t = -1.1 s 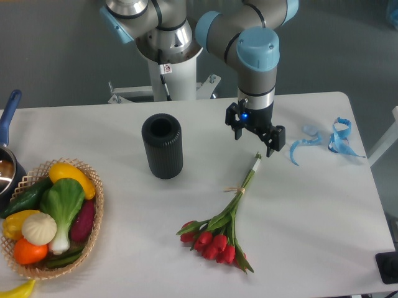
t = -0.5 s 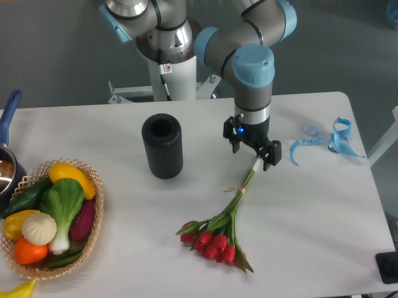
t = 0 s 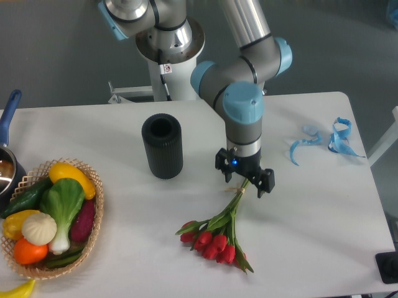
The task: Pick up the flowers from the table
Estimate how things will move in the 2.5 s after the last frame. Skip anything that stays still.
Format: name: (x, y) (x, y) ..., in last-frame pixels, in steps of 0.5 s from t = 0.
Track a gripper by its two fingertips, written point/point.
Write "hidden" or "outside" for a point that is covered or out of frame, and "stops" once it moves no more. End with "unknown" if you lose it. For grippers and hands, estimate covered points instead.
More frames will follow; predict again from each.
bouquet of red tulips: (223, 225) (223, 225) (225, 224) (228, 223) (237, 202) (244, 184)
gripper: (260, 195)/(230, 181) (251, 220)/(220, 208) (246, 224)/(216, 212) (232, 220)/(232, 220) (244, 204)/(244, 204) (253, 168)/(253, 168)

